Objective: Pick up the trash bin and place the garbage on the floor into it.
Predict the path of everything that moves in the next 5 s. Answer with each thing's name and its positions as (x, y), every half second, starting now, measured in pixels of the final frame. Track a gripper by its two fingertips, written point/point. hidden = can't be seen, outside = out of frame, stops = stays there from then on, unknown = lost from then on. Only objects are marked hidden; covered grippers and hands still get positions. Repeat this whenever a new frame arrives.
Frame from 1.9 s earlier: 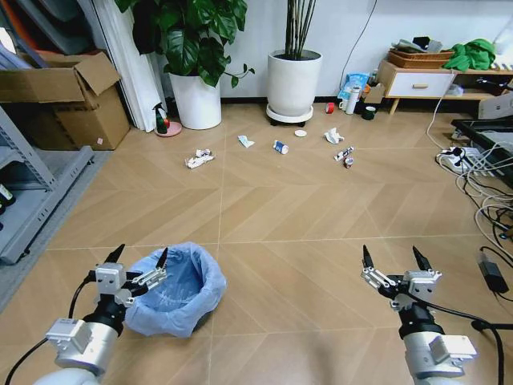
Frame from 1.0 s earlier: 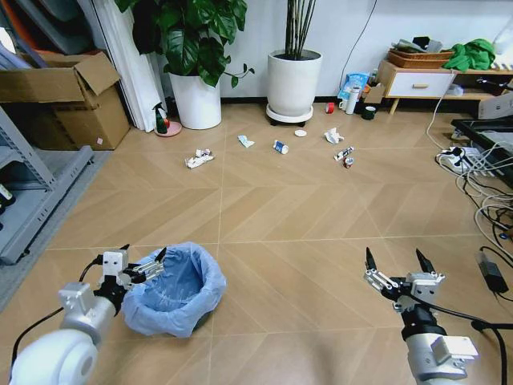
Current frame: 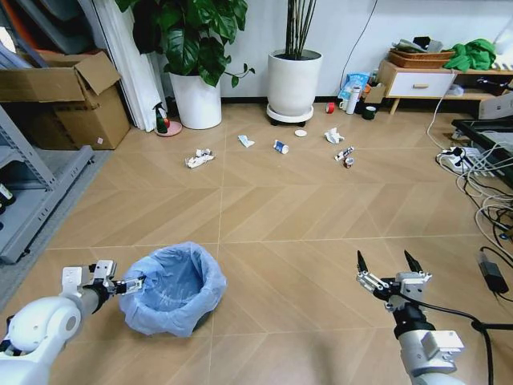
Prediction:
trash bin with blue liner: (174, 290) (174, 290) (174, 290) (175, 290) (175, 289) (171, 265) (171, 245) (174, 247) (177, 251) (180, 253) (182, 254)
crumpled white and brown paper: (200, 159) (200, 159) (200, 159) (200, 159) (200, 159) (200, 159) (200, 159) (200, 160) (202, 168) (207, 176) (214, 184)
light blue face mask: (245, 141) (245, 141) (245, 141) (245, 141) (245, 141) (245, 141) (245, 141) (247, 142) (250, 149) (256, 155) (262, 162)
blue and white carton: (281, 147) (281, 147) (281, 147) (281, 147) (281, 147) (281, 147) (281, 147) (282, 149) (286, 155) (295, 162) (303, 169)
robot's left gripper: (115, 278)/(144, 278) (121, 278)/(149, 278) (130, 277)/(156, 278) (139, 278)/(150, 278) (148, 280)/(148, 280) (142, 259)/(143, 259) (136, 233)/(136, 233) (137, 236)/(137, 236) (139, 238)/(139, 238) (142, 239)/(142, 239) (144, 240)/(145, 240)
robot's right gripper: (402, 252)/(361, 253) (396, 254)/(357, 255) (396, 256)/(357, 256) (396, 256)/(357, 257) (398, 255)/(358, 255) (403, 251)/(364, 250) (415, 249)/(374, 246) stops

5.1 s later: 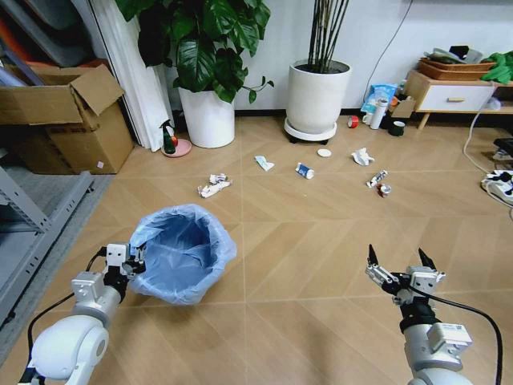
trash bin with blue liner: (182, 254) (184, 256) (184, 258) (185, 259) (189, 266) (195, 274) (187, 277) (183, 278) (184, 276) stops
crumpled white and brown paper: (215, 186) (228, 201) (240, 217) (256, 243) (266, 270) (274, 298) stops
light blue face mask: (264, 164) (279, 175) (292, 188) (309, 207) (323, 227) (335, 246) stops
blue and white carton: (305, 171) (324, 184) (341, 198) (364, 221) (383, 243) (402, 265) stops
robot's left gripper: (145, 240)/(145, 240) (146, 241)/(147, 241) (147, 241)/(148, 242) (148, 242)/(149, 242) (150, 244)/(150, 244) (158, 259)/(159, 259) (153, 269)/(154, 269) (147, 267)/(148, 267) (149, 264)/(150, 264) stops
robot's right gripper: (415, 250)/(373, 247) (415, 250)/(372, 248) (413, 251)/(371, 248) (411, 251)/(369, 249) (410, 252)/(368, 249) (399, 254)/(361, 253) (356, 264)/(327, 264) (314, 258)/(292, 267) (292, 265)/(278, 282) (283, 276)/(269, 291) (276, 282)/(270, 288)

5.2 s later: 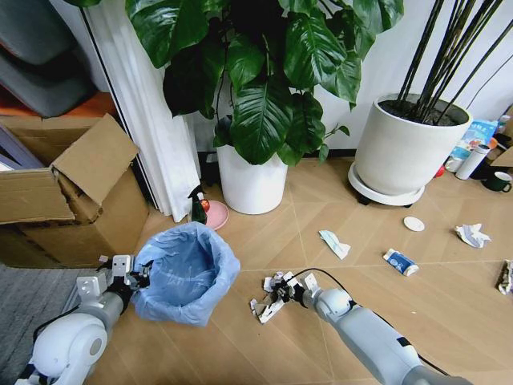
trash bin with blue liner: (186, 274) (188, 274) (193, 276) (198, 280) (201, 275) (204, 269) (204, 268) (203, 271) (205, 276) (206, 278) (207, 280)
crumpled white and brown paper: (273, 297) (276, 290) (289, 239) (275, 174) (225, 176) (202, 210) (209, 250) (212, 275) (213, 280) (214, 282) (216, 284)
light blue face mask: (335, 245) (335, 245) hidden (335, 245) hidden (335, 245) hidden hidden hidden hidden (301, 245)
robot's left gripper: (151, 262)/(151, 262) (152, 262)/(153, 262) (159, 262)/(159, 262) (169, 259)/(170, 259) (169, 256)/(169, 256) (175, 246)/(176, 246) (176, 247)/(177, 247) (172, 252)/(173, 252) (173, 255)/(174, 255) stops
robot's right gripper: (274, 285)/(272, 288) (279, 277)/(279, 277) (299, 234)/(299, 234) (287, 164)/(287, 164) (220, 150)/(220, 150) (204, 196)/(203, 196) (203, 215)/(195, 222) (252, 182)/(229, 195) (305, 199)/(278, 208) (311, 202)/(284, 210) (308, 205)/(281, 212)

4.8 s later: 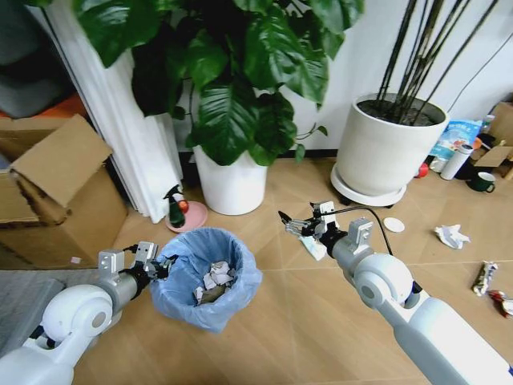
trash bin with blue liner: (206, 279) (208, 281) (208, 283) (210, 282) (211, 280) (210, 279) (209, 280) (208, 281) (208, 280) (209, 280) (216, 275)
crumpled white and brown paper: (215, 283) (217, 285) (217, 288) (219, 287) (220, 284) (219, 283) (218, 284) (217, 285) (217, 284) (217, 284) (225, 281)
light blue face mask: (312, 245) (285, 246) (278, 257) (281, 271) (281, 271) (281, 271) (281, 271) (279, 269) (282, 258) (288, 217) (244, 187)
blue and white carton: hidden (334, 268) (340, 279) (347, 294) stops
robot's left gripper: (176, 257)/(176, 257) (177, 258)/(178, 258) (178, 260)/(179, 261) (180, 261)/(180, 261) (180, 256)/(180, 256) (179, 254)/(179, 254) (178, 256)/(178, 256) (178, 257)/(179, 257) (178, 256)/(179, 256) (179, 255)/(180, 255) (189, 253)/(190, 253)
robot's right gripper: (308, 204)/(282, 212) (308, 204)/(281, 212) (306, 207)/(279, 215) (311, 217)/(285, 225) (321, 258)/(299, 265) (291, 266)/(271, 272) (289, 268)/(271, 274) (283, 272)/(276, 275) (282, 272)/(282, 272) (290, 223)/(289, 224) (257, 196)/(257, 196)

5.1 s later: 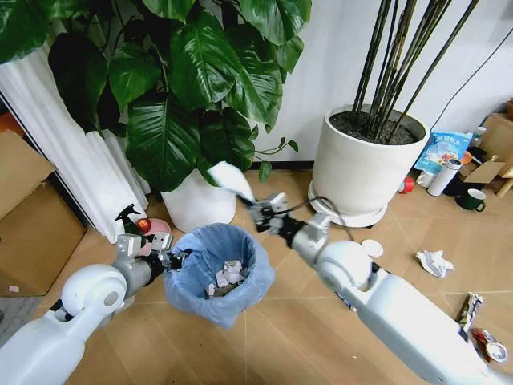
light blue face mask: (233, 182) (230, 195) (226, 208) (222, 221) (219, 220) (217, 228) (224, 221) (228, 221) (228, 256) (228, 277) (230, 278)
robot's right gripper: (244, 197)/(244, 197) (213, 225)/(211, 227) (222, 228)/(207, 243) (225, 219)/(208, 250) (220, 216)/(199, 242) (219, 238)/(195, 258) (229, 217)/(204, 240) (226, 203)/(202, 230) (223, 217)/(203, 250) (282, 201)/(256, 218) (353, 240)/(328, 247)

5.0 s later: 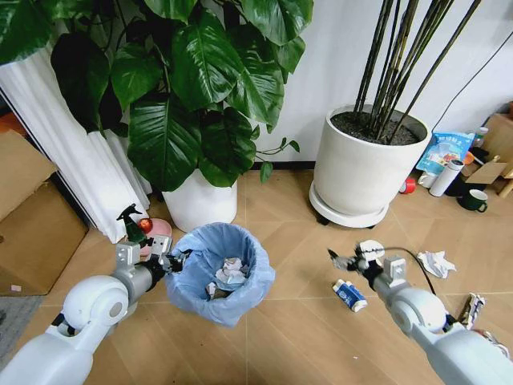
trash bin with blue liner: (220, 274) (222, 274) (224, 276) (224, 276) (224, 274) (227, 276) (231, 276) (234, 272) (236, 271) (229, 272) (224, 270)
crumpled white and brown paper: (227, 279) (228, 281) (230, 282) (230, 282) (231, 280) (234, 282) (236, 282) (239, 279) (240, 278) (235, 279) (231, 278)
light blue face mask: (230, 278) (232, 281) (234, 282) (234, 282) (235, 280) (238, 281) (241, 282) (243, 279) (244, 278) (239, 278) (235, 278)
blue and white carton: (350, 294) (350, 294) (350, 294) (350, 292) (350, 282) (309, 228) (267, 192) (227, 234) (231, 277) (225, 281) (221, 281)
robot's left gripper: (190, 251)/(190, 251) (192, 251)/(193, 252) (194, 252)/(195, 252) (194, 251)/(195, 251) (195, 249)/(195, 249) (196, 250)/(197, 250) (202, 252)/(203, 252) (207, 246)/(207, 246) (209, 246)/(209, 246) (201, 246)/(202, 246) (196, 246)/(196, 246)
robot's right gripper: (353, 240)/(328, 247) (379, 286)/(354, 289) (372, 294)/(351, 295) (359, 293)/(351, 294) (356, 283)/(353, 283) (347, 223)/(344, 224) (277, 190)/(274, 192) (241, 229)/(238, 232) (250, 228)/(234, 244) (293, 202)/(265, 217) (363, 219)/(332, 224)

